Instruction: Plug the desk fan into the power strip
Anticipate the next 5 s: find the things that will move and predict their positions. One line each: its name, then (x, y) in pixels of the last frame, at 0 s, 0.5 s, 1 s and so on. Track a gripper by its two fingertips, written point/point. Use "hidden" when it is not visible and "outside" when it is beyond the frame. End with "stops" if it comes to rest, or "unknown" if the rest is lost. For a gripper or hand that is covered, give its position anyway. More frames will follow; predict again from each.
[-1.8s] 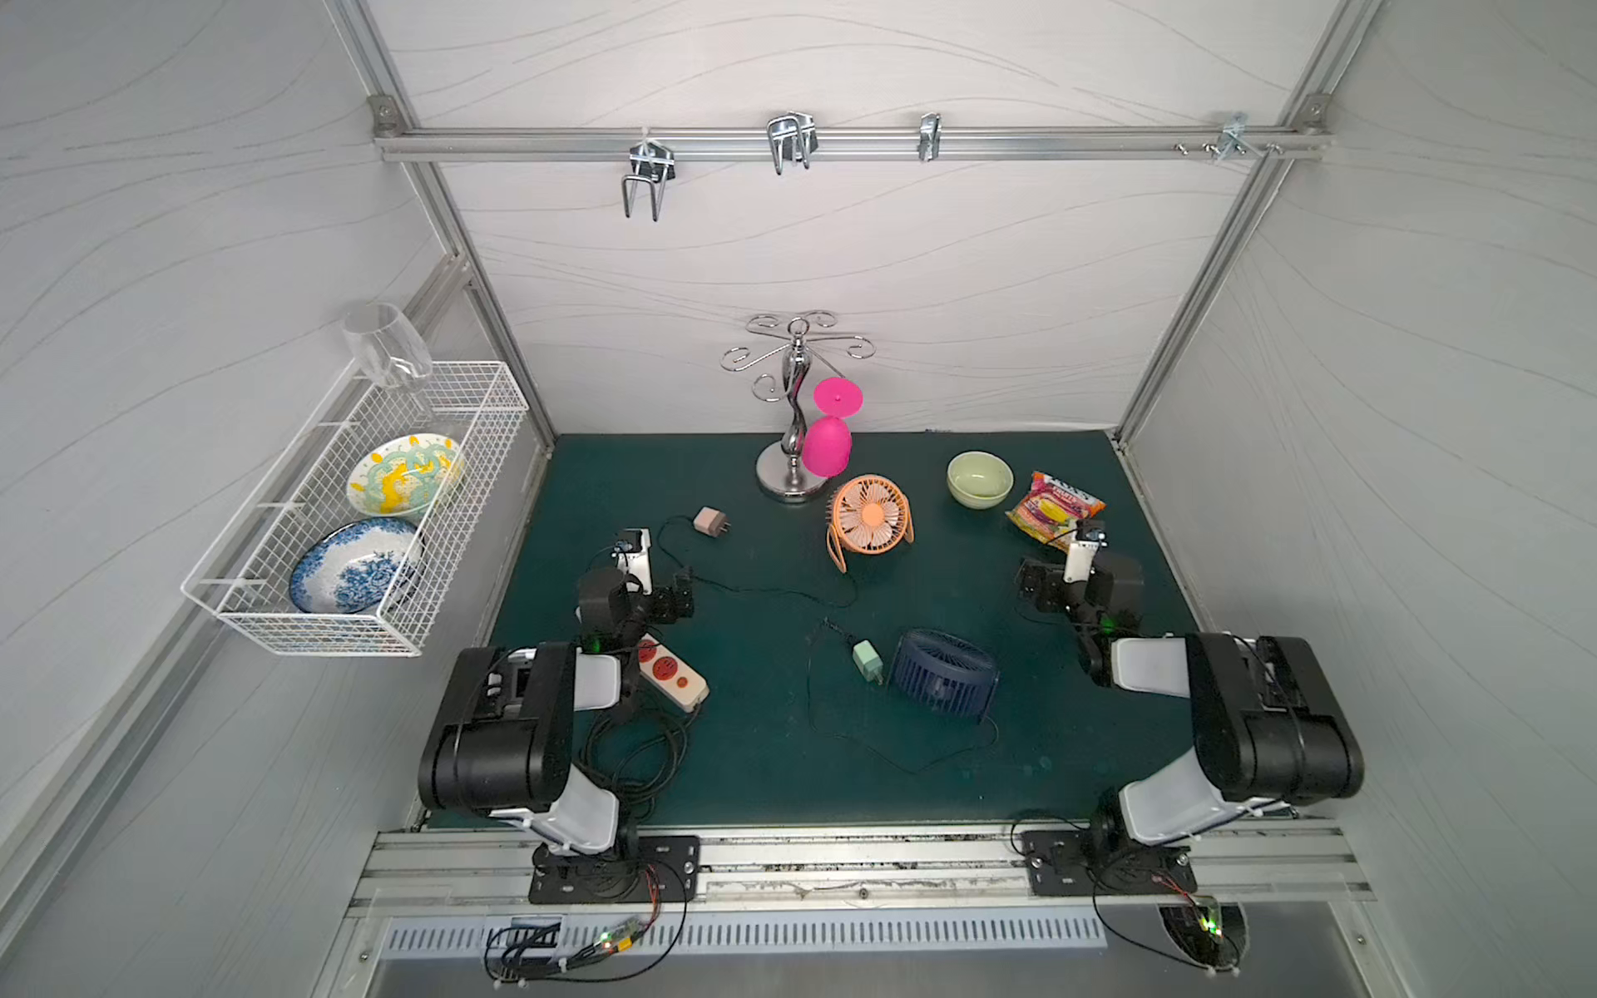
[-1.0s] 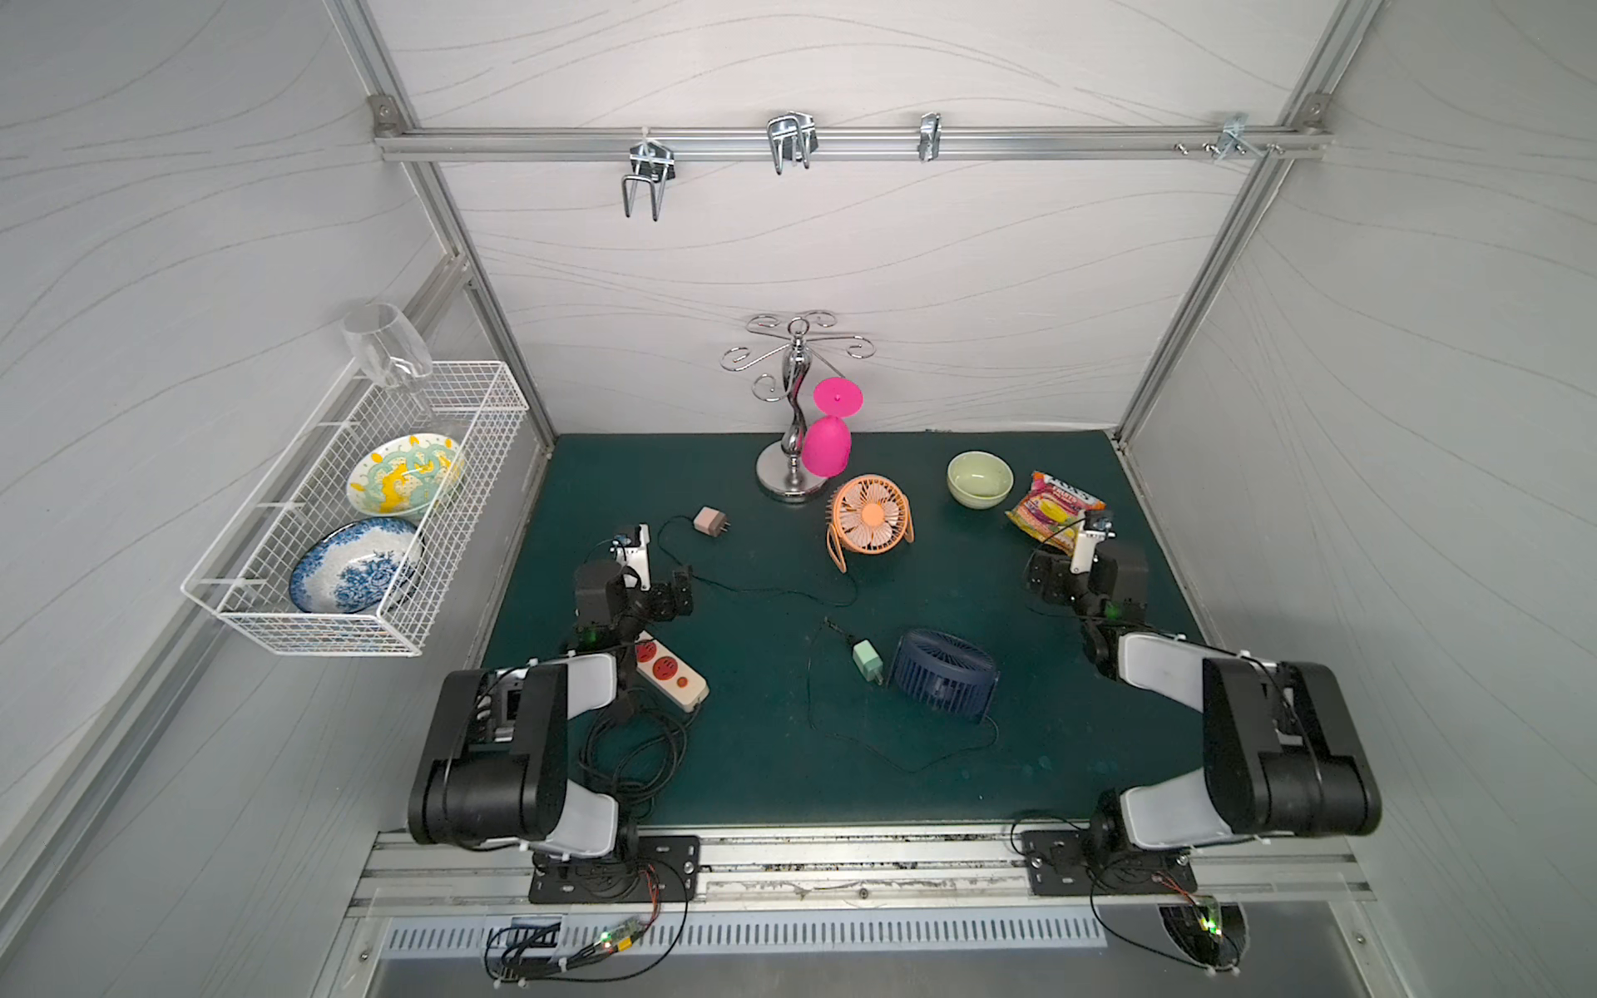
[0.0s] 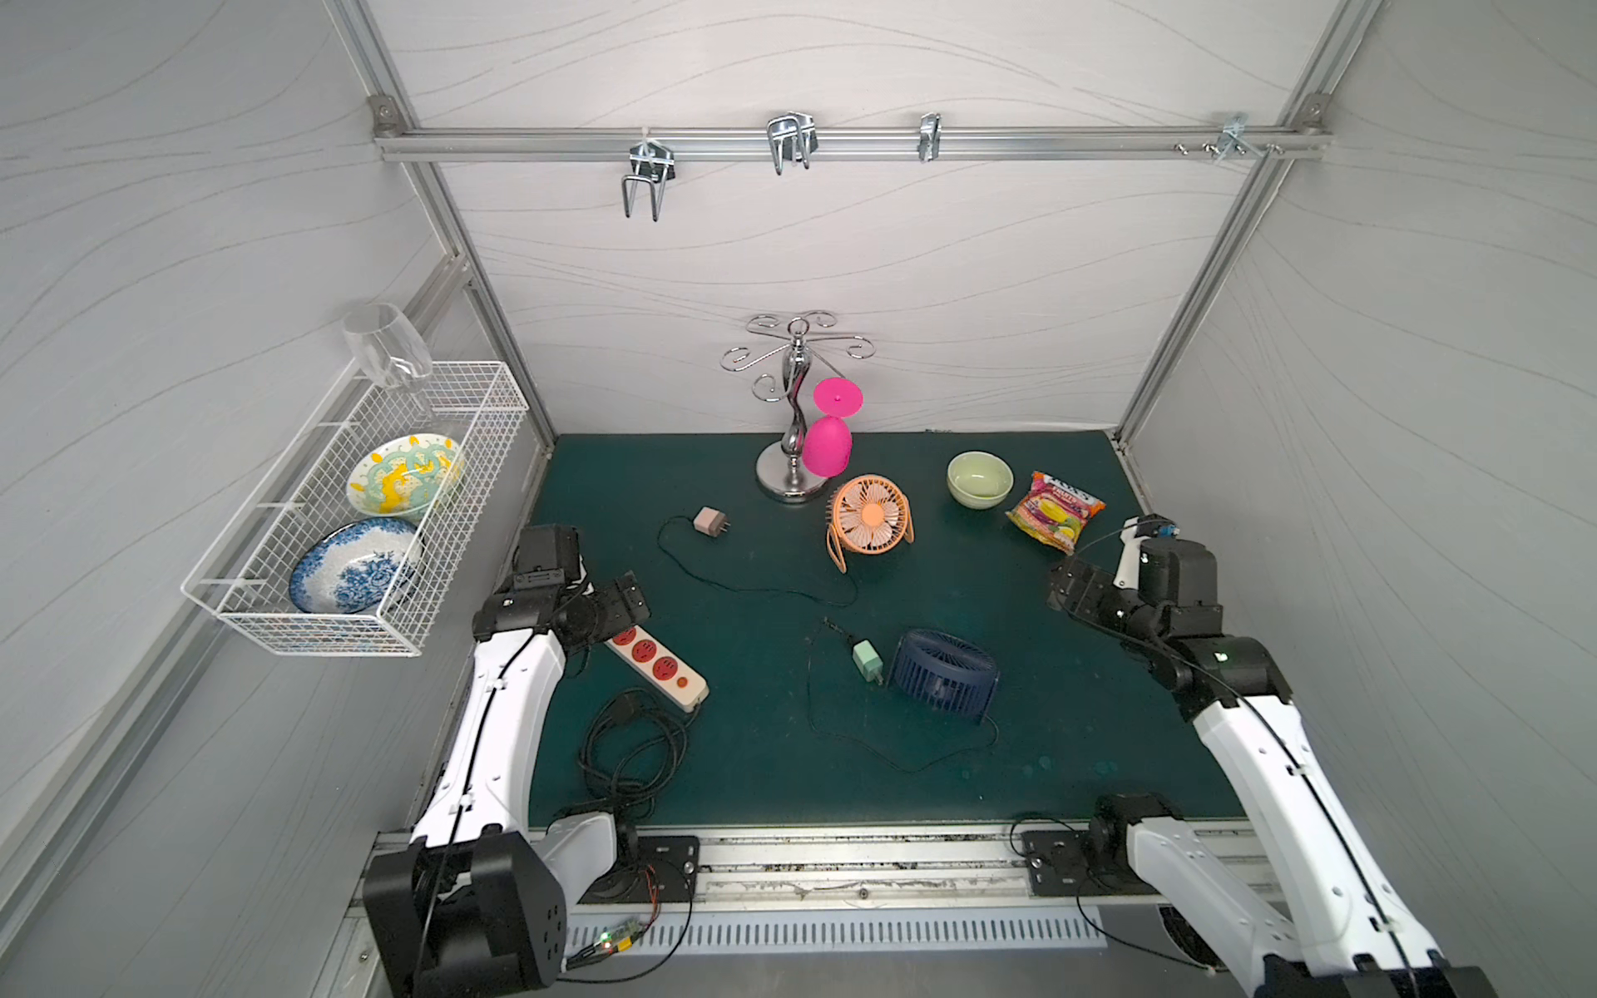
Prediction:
cream power strip with red sockets: (651, 659) (651, 659) (651, 659) (653, 657) (658, 649) (661, 639) (697, 634) (673, 647) (658, 654) (678, 643) (694, 643)
left gripper: (646, 616)/(631, 576) (629, 636)/(629, 599) (619, 641)/(639, 607) (613, 641)/(647, 614) (623, 625)/(657, 610) (639, 604)/(676, 601) (684, 599)/(721, 601) (660, 609)/(698, 612) (647, 611)/(685, 613) (668, 596)/(706, 598) (680, 600)/(717, 601)

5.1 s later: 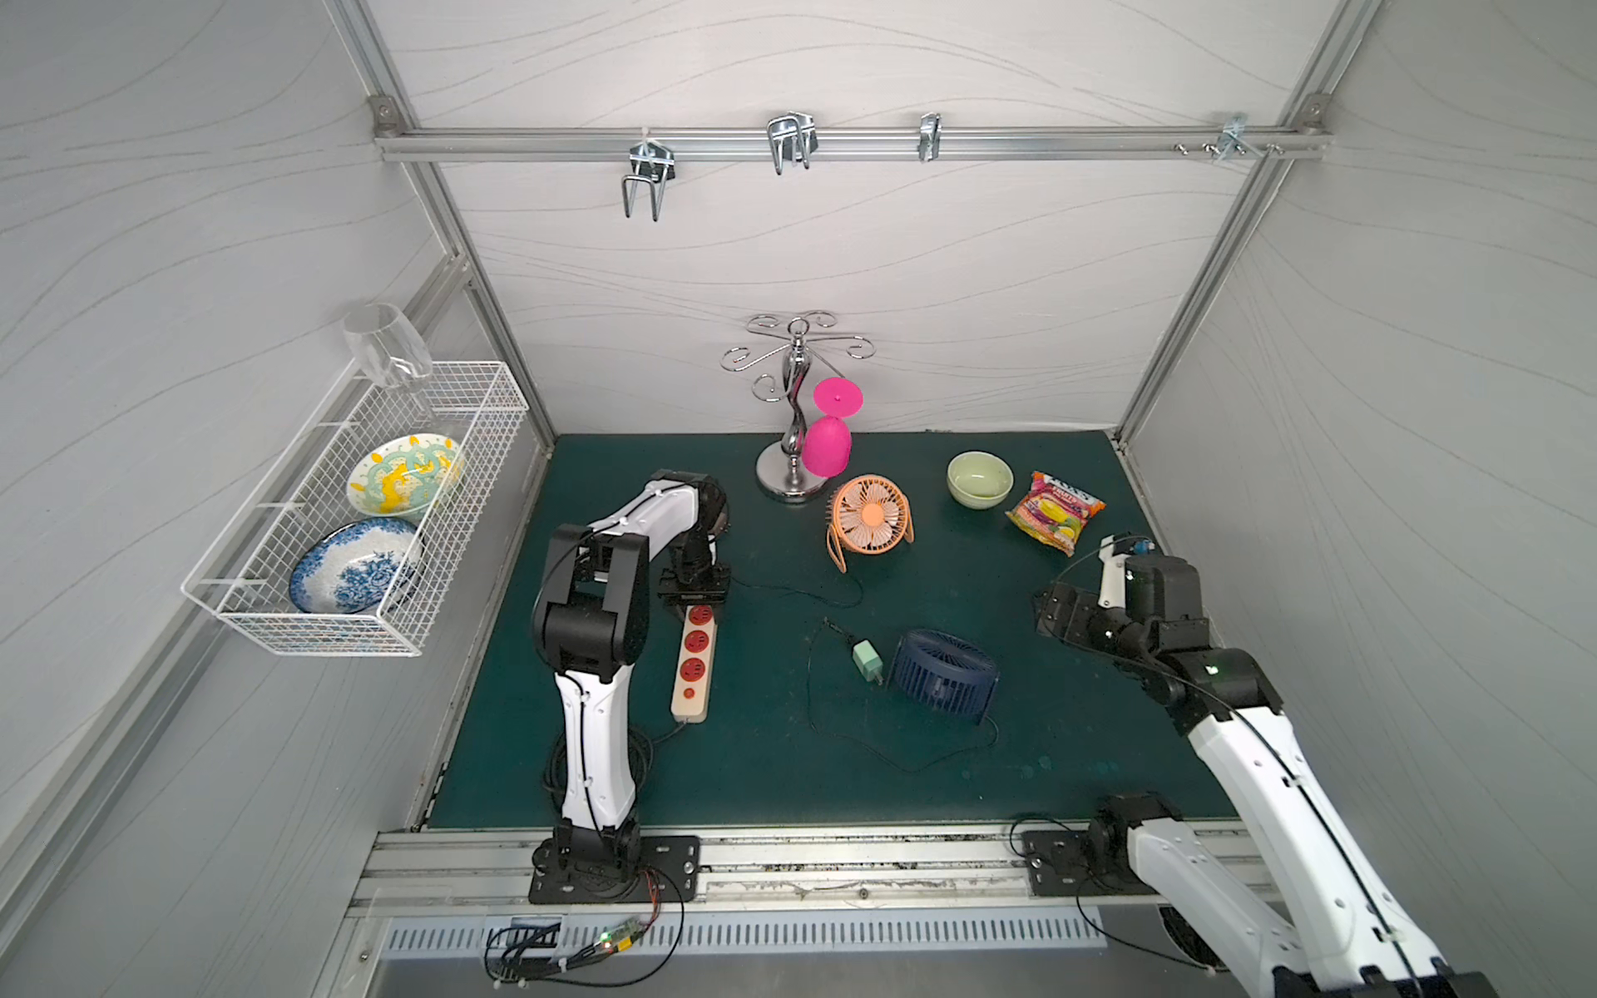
pink plug adapter: (711, 521) (711, 521) (711, 521) (711, 521) (711, 521) (728, 518) (770, 515) (783, 528) (777, 537) stops
left gripper: (681, 601)/(719, 601) (700, 566)/(724, 541) (674, 536)/(691, 514) (672, 550)/(693, 531) (674, 557)/(695, 541) (711, 540)/(733, 530) (729, 527)/(753, 515) (732, 559)/(754, 540) (717, 578)/(737, 552) (669, 559)/(653, 524) (666, 559)/(650, 524)
right gripper: (1035, 626)/(1046, 589) (1015, 634)/(1014, 594) (1011, 642)/(1006, 602) (1015, 644)/(1009, 605) (1018, 646)/(1011, 606) (1020, 648)/(1012, 608) (1019, 647)/(1009, 607) (956, 643)/(943, 606) (868, 598)/(848, 569) (773, 554)/(753, 527) (768, 558)/(749, 533)

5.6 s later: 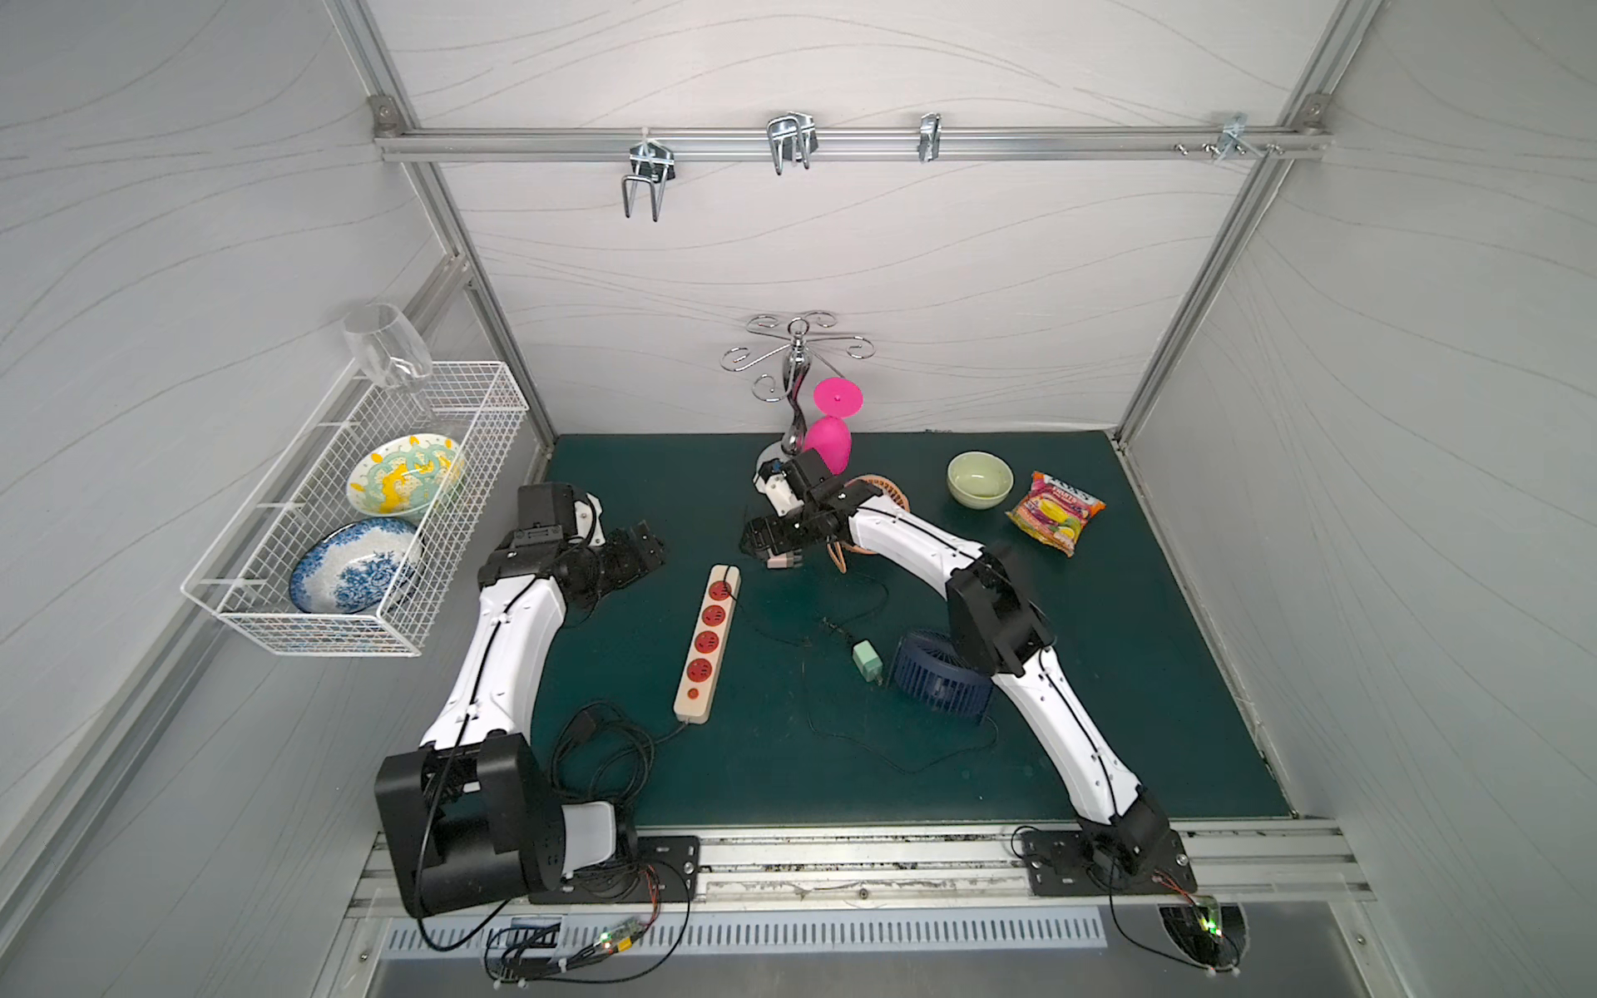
pink plug adapter: (781, 554) hidden hidden hidden (782, 584) (780, 582) (784, 606) (776, 604) stops
left gripper: (664, 559)/(646, 524) (664, 559)/(646, 524) (664, 559)/(646, 524) (665, 559)/(650, 524) (674, 561)/(666, 527) (691, 583)/(702, 553) (723, 631)/(739, 605) (743, 636)/(754, 615) (760, 624)/(767, 599) (764, 616)/(769, 589) (763, 613)/(769, 585)
right gripper: (761, 561)/(744, 539) (781, 609)/(764, 591) (786, 604)/(769, 586) (787, 611)/(770, 591) (794, 604)/(782, 583) (787, 599)/(788, 574) (789, 621)/(792, 596) (783, 619)/(786, 594) (781, 621)/(783, 595) (783, 623)/(786, 595) (808, 650)/(811, 620)

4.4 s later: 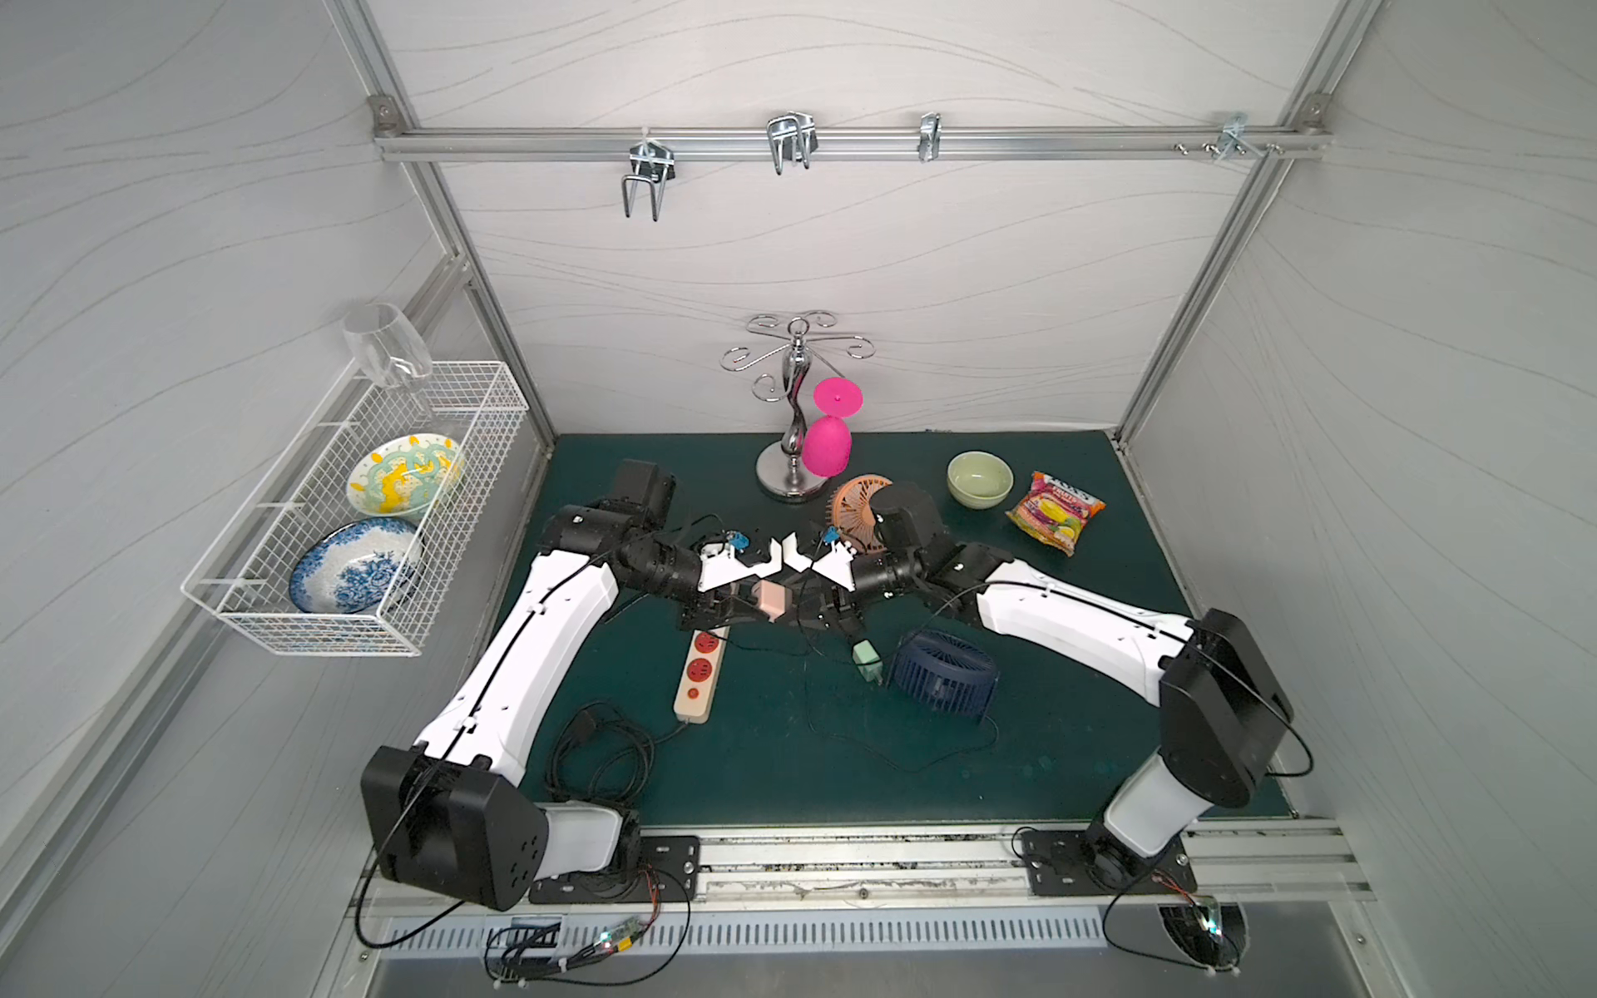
pink plug adapter: (771, 599) (774, 601) (754, 574) (736, 561) (722, 563) (716, 567) (721, 574) stops
left gripper: (764, 616)/(769, 589) (766, 616)/(771, 589) (746, 589)/(754, 564) (726, 571)/(736, 551) (712, 571)/(726, 556) (706, 574)/(722, 559) (709, 582)/(726, 567) stops
right gripper: (781, 619)/(783, 591) (796, 649)/(801, 619) (886, 659)/(878, 629) (978, 661)/(966, 624) (993, 665)/(978, 626) stops

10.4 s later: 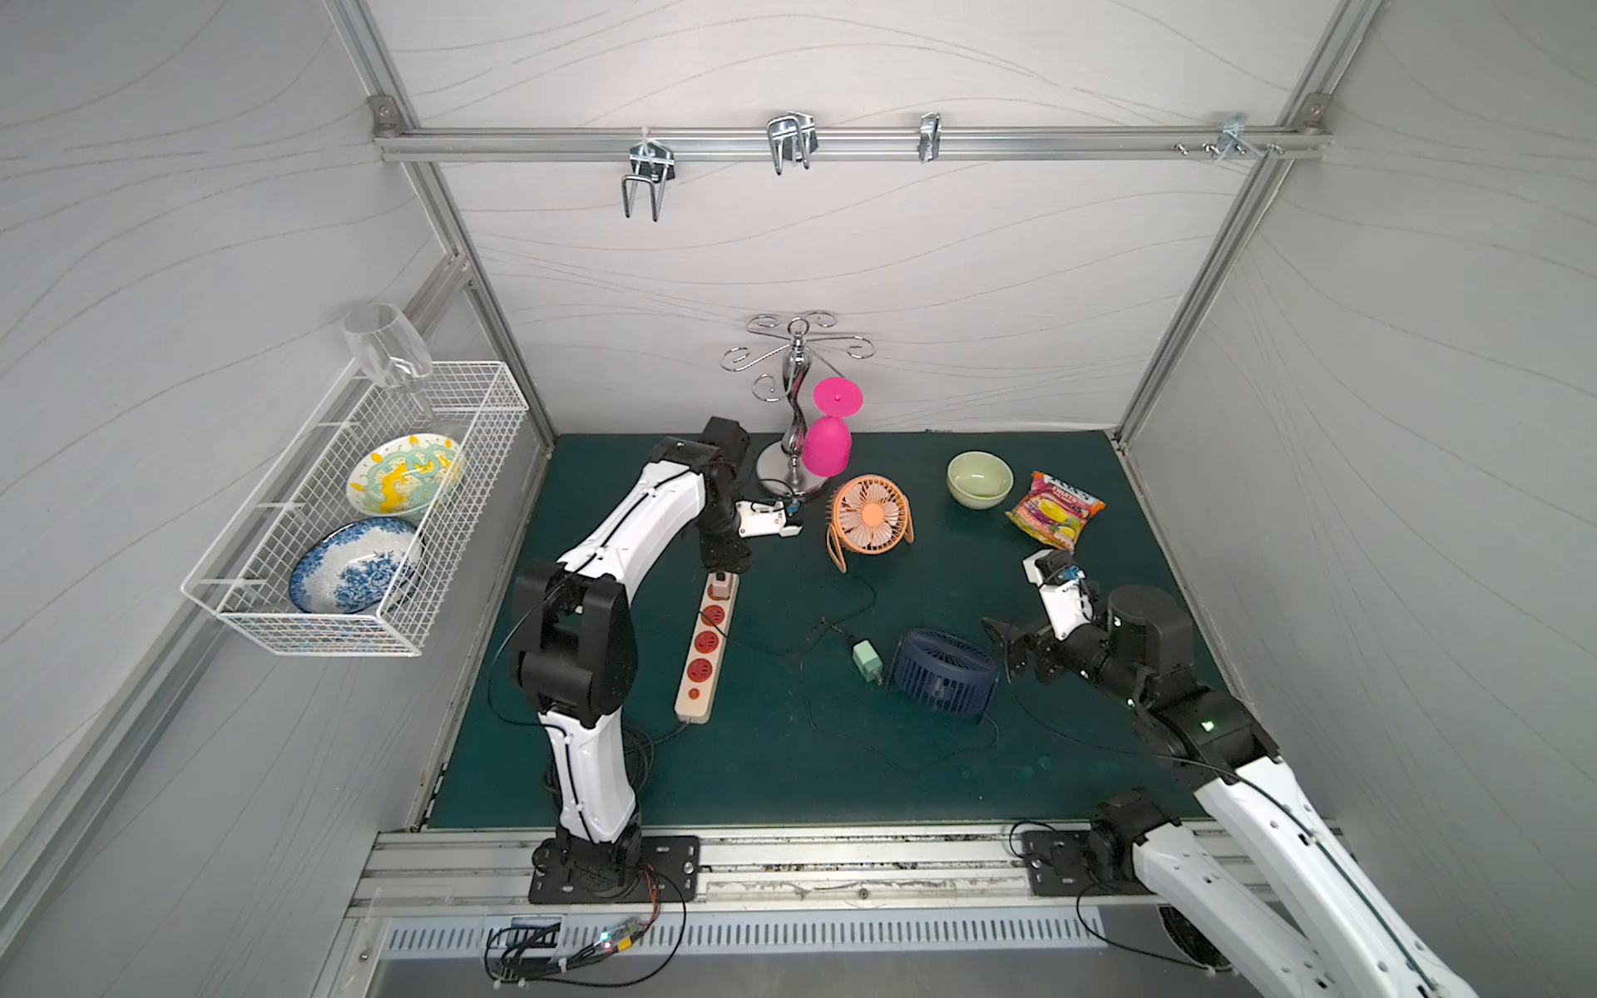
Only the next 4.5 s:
mint green plug adapter: (866, 661) (866, 661) (866, 661) (866, 661) (866, 661) (867, 664) (859, 674) (837, 693) (833, 664) (853, 600)
left gripper: (706, 566)/(744, 569) (709, 570)/(748, 544) (703, 599)/(731, 566) (703, 606)/(724, 573) (700, 602)/(720, 568) (697, 600)/(717, 565) (696, 599)/(716, 564) (696, 599)/(717, 564) (704, 605)/(730, 572) (729, 613)/(762, 591)
right gripper: (1003, 666)/(983, 621) (946, 658)/(925, 619) (888, 669)/(865, 634) (857, 673)/(866, 647) (850, 671)/(882, 653) (855, 673)/(882, 658) (849, 678)/(872, 670) (828, 690)/(850, 695) (829, 656)/(849, 674) (857, 590)/(869, 615)

